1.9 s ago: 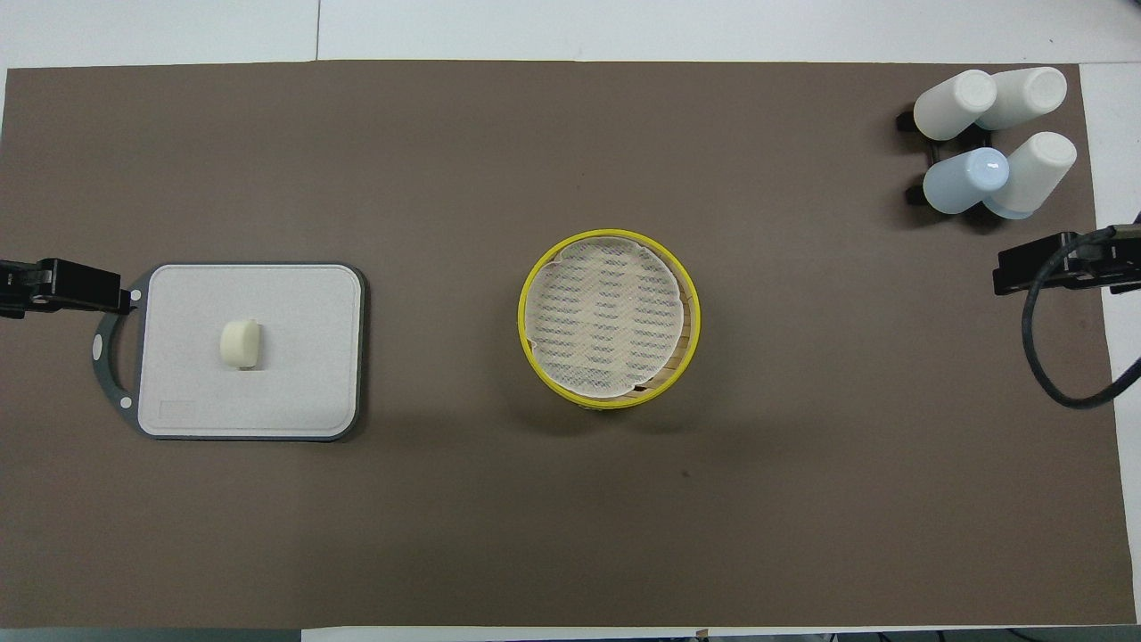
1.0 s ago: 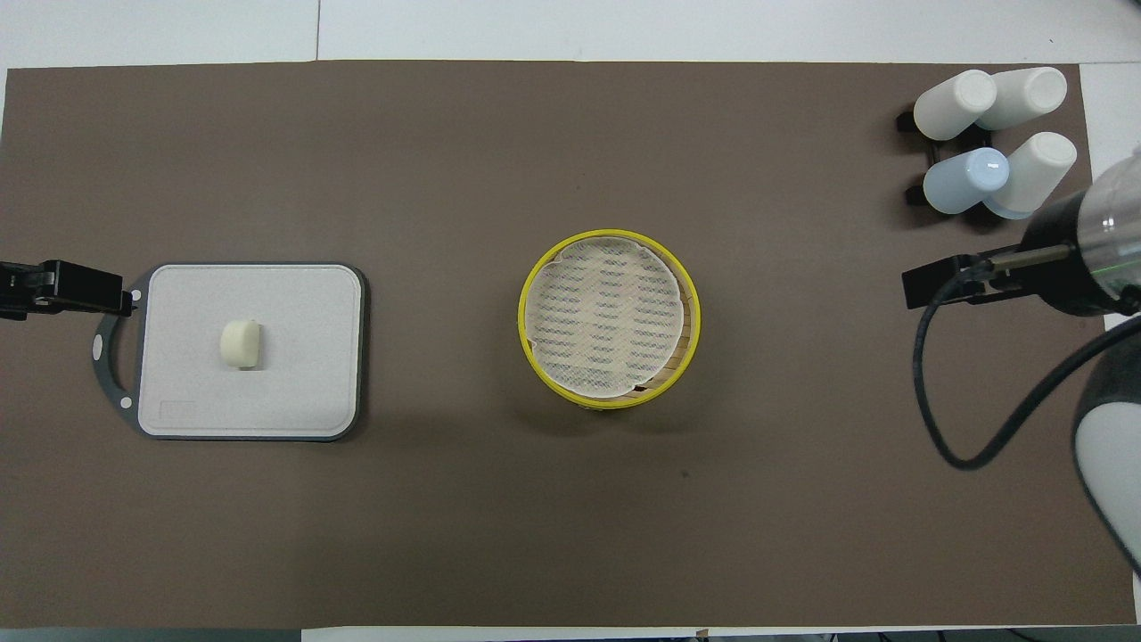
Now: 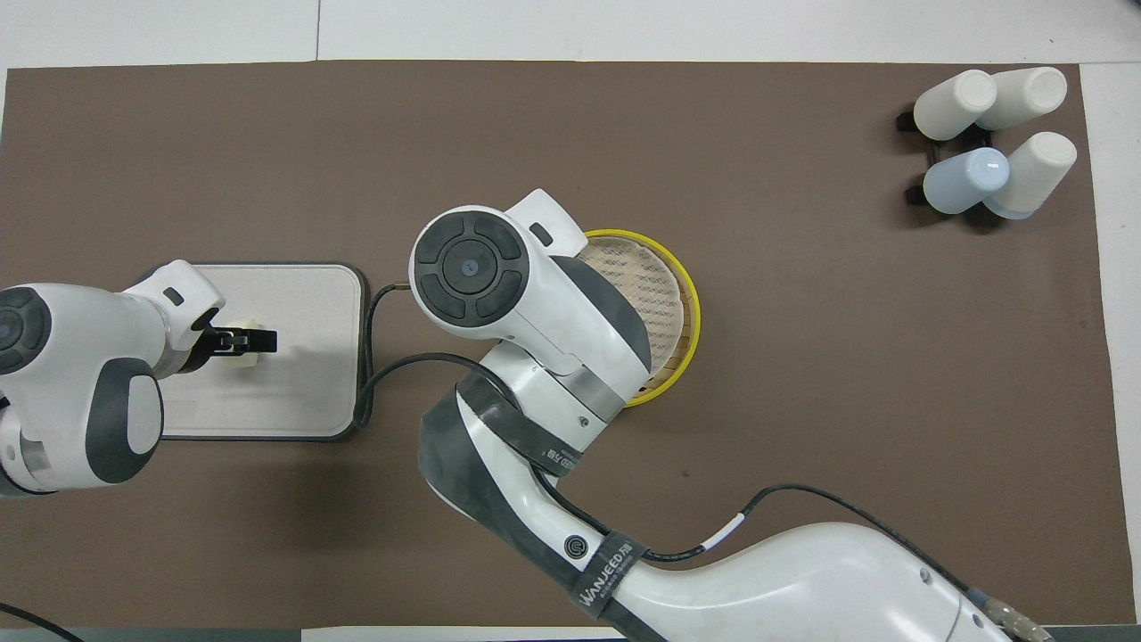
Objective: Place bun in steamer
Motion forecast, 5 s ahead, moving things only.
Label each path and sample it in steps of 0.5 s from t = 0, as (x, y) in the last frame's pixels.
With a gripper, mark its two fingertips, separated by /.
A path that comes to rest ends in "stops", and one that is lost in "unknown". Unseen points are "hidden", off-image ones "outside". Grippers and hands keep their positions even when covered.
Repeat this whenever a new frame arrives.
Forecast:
small white bun: (241, 344) (241, 344) (241, 344) (213, 326) (174, 299) (189, 294) (511, 294) hidden hidden (585, 325) (585, 325)
yellow-rimmed woven steamer lid: (610, 317) (610, 317) (610, 317) (610, 317) (640, 303) (756, 246) (909, 237) (929, 244) (928, 247) (893, 239) (677, 267)
robot's left gripper: (266, 340)/(201, 342) (268, 338)/(209, 339) (252, 337)/(232, 338) (216, 313)/(193, 314) (182, 287)/(153, 291) (209, 280)/(179, 285) (523, 277)/(499, 286) (591, 312)/(570, 318) (607, 307)/(551, 325) (427, 268)/(350, 294) (212, 278)/(121, 292)
robot's right gripper: (539, 292)/(463, 290) (537, 304)/(484, 302) (541, 309)/(495, 307) (526, 311)/(516, 311) (533, 306)/(527, 305) (676, 240)/(669, 241) (784, 241)/(777, 242) (804, 250)/(797, 251) (803, 256)/(796, 256) (737, 225)/(730, 225) (543, 282)/(536, 282)

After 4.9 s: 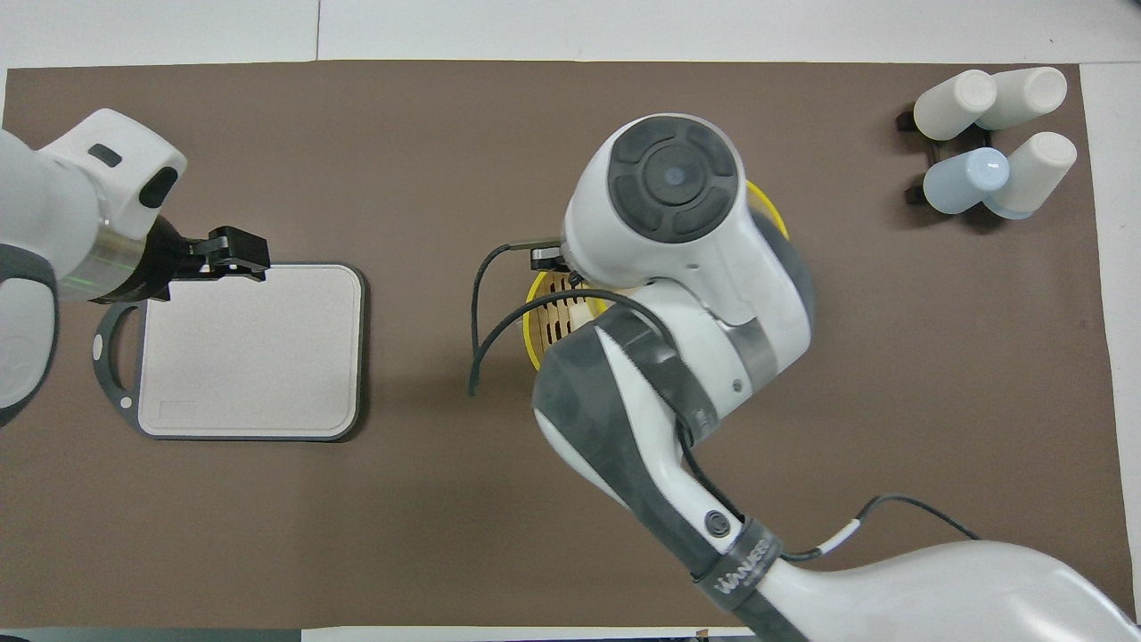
yellow-rimmed woven steamer lid: (692, 260) (627, 291) (620, 295) (614, 303) (612, 312) stops
robot's left gripper: (235, 272)/(146, 290) (160, 288)/(66, 297) (146, 289)/(51, 300) (143, 284)/(49, 296) (149, 283)/(55, 294) (142, 277)/(48, 288) stops
robot's right gripper: (567, 272)/(560, 272) (536, 285)/(530, 284) (526, 288)/(520, 288) (524, 299)/(518, 298) (526, 309)/(520, 308) (524, 309)/(518, 309) (551, 312)/(491, 307) (718, 238)/(634, 221) (989, 255)/(884, 248) (1069, 256)/(964, 256) (1076, 259)/(972, 259)

